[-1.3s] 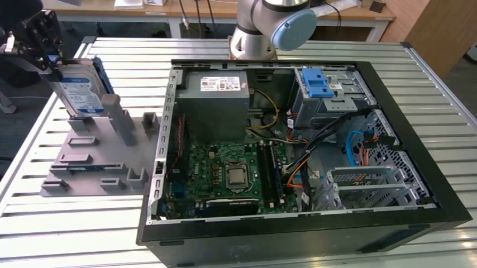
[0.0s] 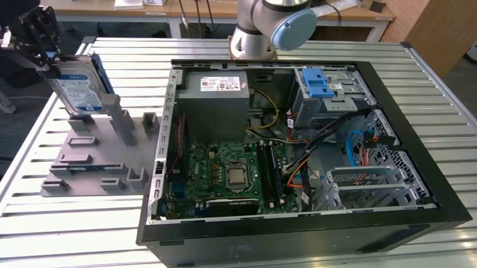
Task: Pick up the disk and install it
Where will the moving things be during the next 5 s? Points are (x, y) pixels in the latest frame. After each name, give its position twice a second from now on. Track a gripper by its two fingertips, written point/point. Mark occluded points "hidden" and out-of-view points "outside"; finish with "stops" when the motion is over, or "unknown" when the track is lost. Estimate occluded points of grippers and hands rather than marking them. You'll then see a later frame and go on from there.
hard drive in blue caddy: (81, 86) (81, 85) (80, 84) (80, 83) (79, 82) (79, 81) (78, 80) (78, 80) (77, 79) (75, 76) (75, 75)
gripper: (59, 69)/(53, 78) (58, 68)/(53, 77) (58, 67)/(52, 76) (57, 66)/(51, 75) (56, 65)/(51, 74) (56, 64)/(50, 73) (56, 64)/(50, 73) (56, 64)/(50, 73) (56, 64)/(50, 73) (53, 59)/(47, 68) (52, 57)/(45, 66)

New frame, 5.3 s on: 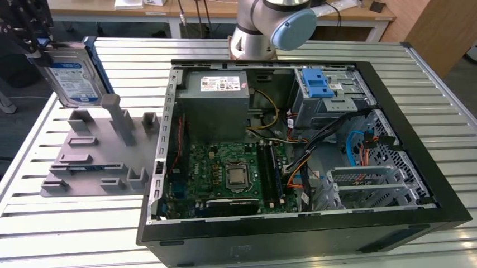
hard drive in blue caddy: (75, 74) (74, 74) (74, 74) (73, 73) (73, 72) (72, 71) (72, 71) (70, 68) (67, 64) (64, 60) (61, 54)
gripper: (51, 57)/(45, 66) (51, 56)/(45, 65) (51, 56)/(44, 65) (51, 56)/(44, 65) (50, 55)/(44, 64) (49, 54)/(43, 63) (49, 53)/(43, 62) (48, 51)/(41, 60) (45, 47)/(38, 56) (41, 41)/(34, 50) (38, 36)/(31, 45)

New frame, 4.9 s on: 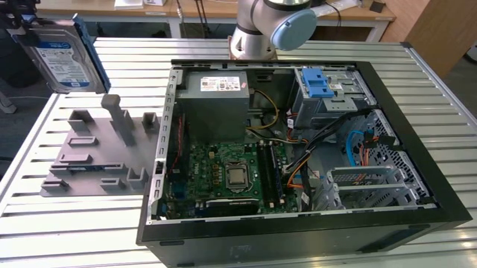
hard drive in blue caddy: (62, 56) (58, 49) (54, 41) (50, 34) (45, 26) (40, 16) (37, 13) (35, 13) (33, 19) (34, 22) (48, 23)
gripper: (39, 37)/(31, 46) (35, 31)/(27, 40) (29, 22)/(21, 31) (23, 12)/(14, 21) (17, 3)/(8, 11) outside outside outside outside outside outside/(8, 6)

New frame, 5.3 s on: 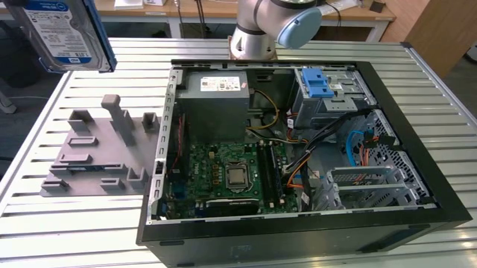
hard drive in blue caddy: (57, 23) (57, 29) (57, 34) (65, 38) (79, 40) (97, 41) (114, 42) (130, 43) (147, 44) (163, 45) (180, 45)
gripper: outside/(18, 6) (30, 1)/(20, 10) (26, 7)/(16, 17) (30, 11)/(20, 22) (48, 13)/(39, 23) (66, 14)/(58, 24) (84, 15)/(76, 25) (101, 16)/(95, 27) (119, 17)/(113, 28) (136, 18)/(132, 29) (153, 19)/(150, 30)

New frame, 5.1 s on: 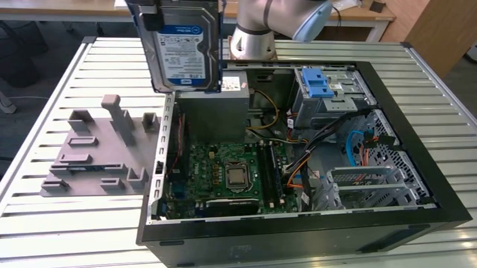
hard drive in blue caddy: (183, 45) (199, 46) (209, 49) (215, 54) (224, 58) (239, 60) (254, 61) (266, 62) (271, 63) stops
gripper: (157, 19)/(154, 30) (174, 20)/(171, 31) (188, 22)/(186, 33) (191, 28)/(189, 40) (196, 35)/(195, 47) (213, 36)/(213, 48) (230, 37)/(231, 49) (242, 37)/(243, 49) (248, 38)/(250, 50) stops

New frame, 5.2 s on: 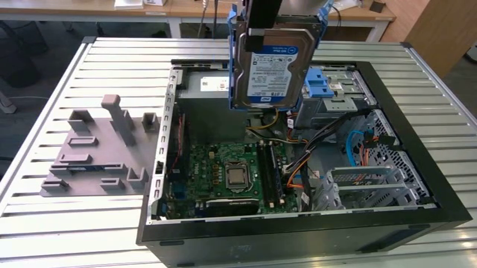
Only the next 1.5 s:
hard drive in blue caddy: (273, 63) (274, 66) (276, 69) (279, 75)
gripper: (249, 38)/(250, 50) (249, 40)/(251, 52) (251, 44)/(253, 56) (253, 50)/(255, 63)

